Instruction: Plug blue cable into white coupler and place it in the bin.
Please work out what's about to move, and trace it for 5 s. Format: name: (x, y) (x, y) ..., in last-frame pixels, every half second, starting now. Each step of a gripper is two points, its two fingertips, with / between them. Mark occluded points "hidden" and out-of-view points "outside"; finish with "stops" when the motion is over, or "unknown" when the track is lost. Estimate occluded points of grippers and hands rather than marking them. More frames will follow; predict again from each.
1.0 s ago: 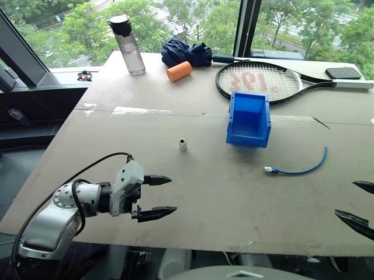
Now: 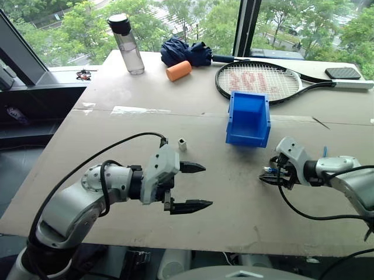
blue network cable: (300, 170) (284, 172) (263, 175) (251, 176) (253, 172) (265, 149) (269, 146) (270, 143) (270, 140) (272, 137) (274, 136)
left gripper: (206, 169)/(213, 202) (201, 166)/(208, 196) (195, 161)/(201, 188) (201, 157)/(206, 178) (220, 161)/(221, 171) (228, 156)/(231, 160) (232, 157)/(234, 160) (232, 156)/(234, 158) (232, 155)/(234, 157) (224, 147)/(228, 151) (187, 125)/(199, 139)
right gripper: (269, 160)/(259, 178) (258, 161)/(251, 177) (246, 159)/(238, 180) (253, 170)/(241, 193) (272, 183)/(252, 201) (254, 172)/(236, 184) (244, 148)/(234, 156) (242, 147)/(235, 153) (240, 146)/(235, 149) (240, 143)/(237, 146) (242, 142)/(239, 145)

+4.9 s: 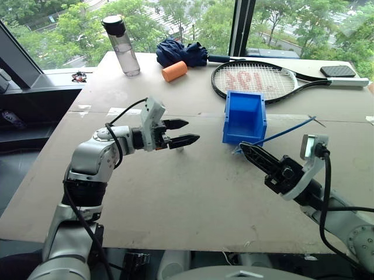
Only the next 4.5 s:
blue network cable: (274, 136) (273, 135) (258, 132) (242, 129) (234, 128) (226, 127) (223, 128) (217, 128) (256, 85) (276, 61)
white coupler: (182, 145) (182, 145) (196, 156) (209, 167) (214, 171) (214, 171) (214, 172) (213, 173) (226, 135) (239, 108)
left gripper: (189, 123)/(200, 136) (181, 134)/(193, 150) (197, 148)/(204, 162) (212, 162)/(215, 173) (219, 168)/(220, 178) (219, 168)/(220, 178) (218, 169)/(219, 179) (216, 169)/(218, 179) (199, 154)/(206, 170) (194, 141)/(205, 160)
right gripper: (243, 142)/(239, 145) (241, 142)/(238, 145) (230, 148)/(227, 152) (219, 154)/(216, 159) (214, 158)/(211, 163) (212, 160)/(210, 165) (212, 163)/(209, 168) (211, 163)/(208, 169) (229, 122)/(226, 126) (244, 94)/(241, 98)

